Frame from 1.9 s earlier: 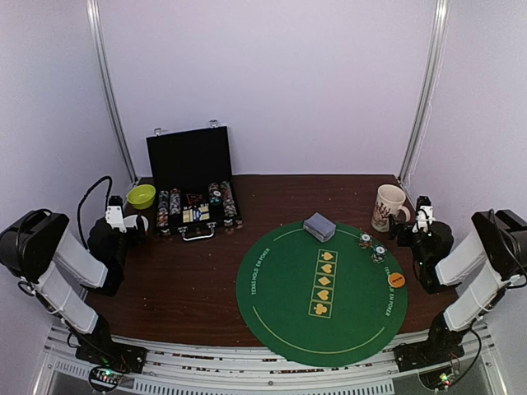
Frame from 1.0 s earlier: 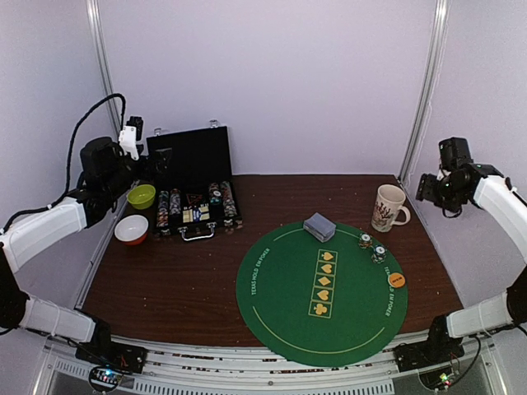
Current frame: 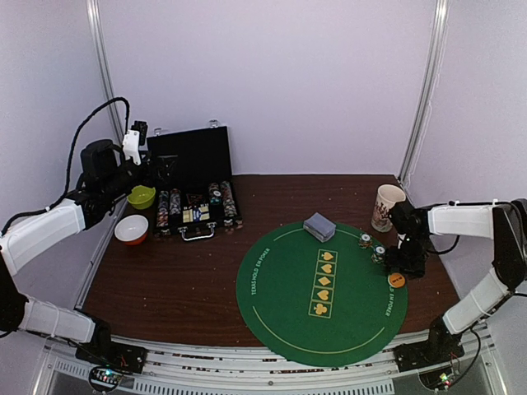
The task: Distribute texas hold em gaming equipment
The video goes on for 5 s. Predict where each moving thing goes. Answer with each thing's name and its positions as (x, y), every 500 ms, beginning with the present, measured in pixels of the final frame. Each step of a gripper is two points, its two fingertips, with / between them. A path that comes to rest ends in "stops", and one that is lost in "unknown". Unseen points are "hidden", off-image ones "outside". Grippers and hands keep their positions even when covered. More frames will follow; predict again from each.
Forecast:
orange big blind button: (397, 280) (398, 282) (395, 289) (389, 302) stops
white dealer button: hidden hidden hidden (397, 284) (397, 284) (397, 284) (399, 286) (385, 278) (330, 244) (281, 214) hidden
left gripper: (177, 157)/(171, 178) (177, 157)/(171, 178) (177, 157)/(171, 178) (177, 157)/(171, 178) (177, 157)/(171, 178) (194, 164)/(205, 184) (211, 183)/(221, 207) (229, 198)/(235, 224) (249, 198)/(254, 218) (267, 200)/(270, 214) (272, 212)/(272, 219)
right gripper: (387, 272)/(412, 277) (389, 277)/(407, 280) (386, 285)/(407, 286) (378, 294)/(410, 295) (388, 274)/(417, 280) (389, 278)/(409, 282) (390, 281)/(409, 284) (377, 275)/(394, 276) (323, 246)/(333, 242) (275, 221)/(279, 212) (267, 228)/(271, 218)

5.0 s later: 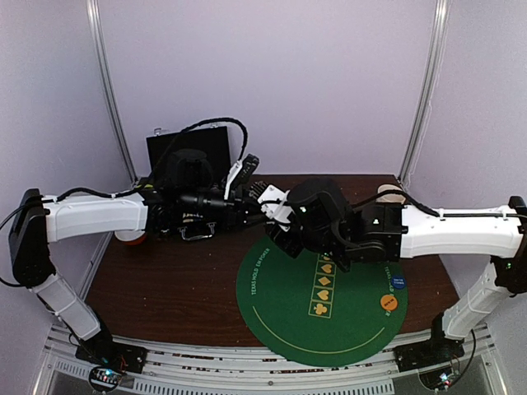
white dealer button: hidden (269, 224) (261, 272) (258, 278) (255, 279) stops
left gripper: (272, 212)/(272, 219) (270, 214)/(270, 220) (264, 266)/(260, 270) (261, 270)/(257, 275) (257, 269)/(252, 274) (257, 258)/(249, 264) (260, 249)/(249, 255) (262, 239)/(249, 246) stops
right gripper: (267, 228)/(271, 218) (268, 230)/(265, 210) (321, 248)/(310, 228) (347, 265)/(369, 257) (369, 275)/(401, 275) (378, 269)/(412, 272) (383, 271)/(416, 277) (388, 274)/(420, 282) (389, 280)/(410, 285) stops

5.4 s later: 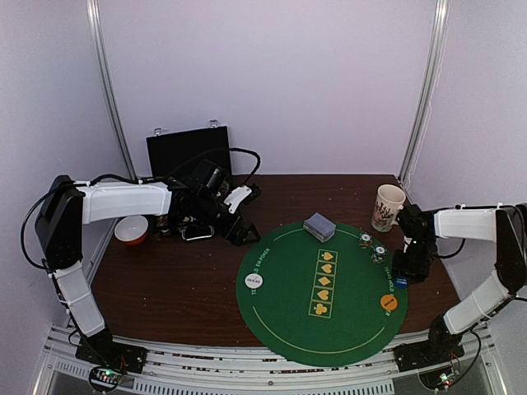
orange big blind button: (389, 302) (389, 302) (389, 302) (389, 302) (389, 302) (389, 302) (389, 302) (389, 302) (377, 309) (330, 333) (312, 349)
blue small blind button: (401, 281) (409, 269) (330, 249) (294, 241) stops
left gripper: (260, 238)/(247, 244) (260, 236)/(246, 243) (253, 227)/(236, 235) (249, 222)/(231, 231) stops
right gripper: (393, 279)/(411, 283) (401, 265)/(419, 268) (321, 248)/(339, 247) (285, 241)/(303, 239) (284, 243)/(308, 239) (318, 264)/(351, 261) (375, 297)/(408, 299) (378, 301)/(402, 303) (368, 309)/(388, 309) (321, 335)/(339, 330) (304, 353)/(321, 345)

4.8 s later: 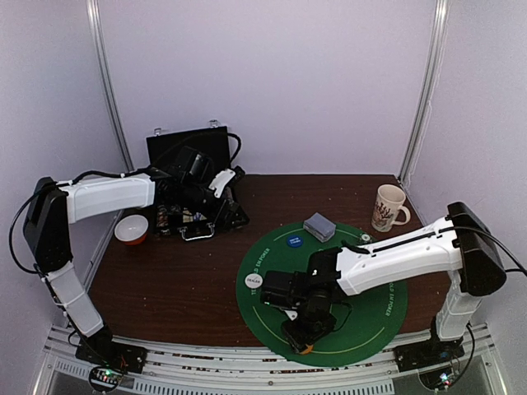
orange big blind button: (303, 346) (319, 351) stops
left gripper: (249, 220)/(231, 230) (249, 220)/(231, 230) (250, 219)/(231, 229) (250, 216)/(232, 226) (248, 201)/(230, 214) (246, 204)/(228, 216) (246, 211)/(227, 223) (245, 216)/(225, 227) stops
right gripper: (295, 350)/(312, 342) (309, 356)/(329, 344) (297, 339)/(330, 318) (306, 264)/(334, 257) (326, 244)/(355, 237) (353, 227)/(386, 224) (351, 236)/(382, 229) (352, 246)/(378, 239) (356, 248)/(374, 242) (358, 248)/(374, 242) (349, 251)/(364, 244)

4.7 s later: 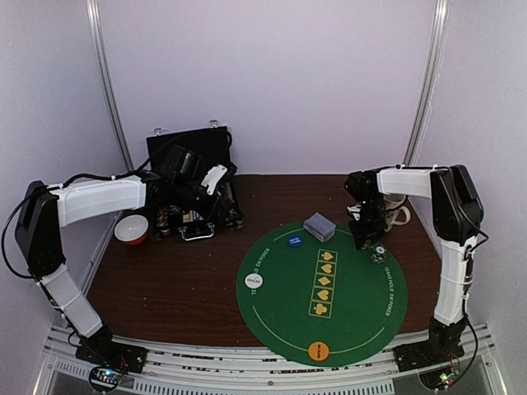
black and orange chip stack: (366, 242) hidden hidden hidden hidden (343, 339) stops
dark blue chip stack: (380, 252) (380, 252) (380, 252) (380, 252) (380, 252) hidden hidden (380, 252) (380, 252) (380, 251) (376, 277)
right gripper: (358, 249)/(374, 242) (340, 253)/(355, 246) (331, 287)/(346, 278) (336, 334)/(352, 325) (337, 348)/(355, 338) (321, 332)/(350, 316) (342, 284)/(376, 271) (368, 250)/(397, 244) (370, 256)/(392, 251) (372, 256)/(389, 251) (368, 281)/(385, 276)

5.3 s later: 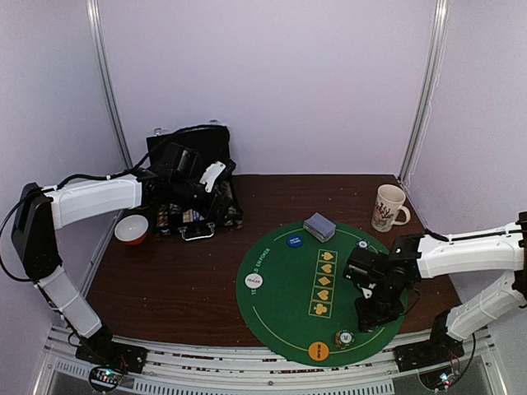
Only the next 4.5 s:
green chip stack: (378, 256) hidden hidden hidden hidden (378, 256) (356, 250) (329, 242) (291, 248) (283, 249)
right gripper: (362, 330)/(380, 325) (358, 323)/(381, 316) (354, 312)/(383, 305) (357, 296)/(385, 290) (364, 279)/(386, 274) (371, 261)/(388, 258) (349, 254)/(365, 250) (322, 247)/(337, 241) (284, 252)/(299, 245) (277, 253)/(291, 247)

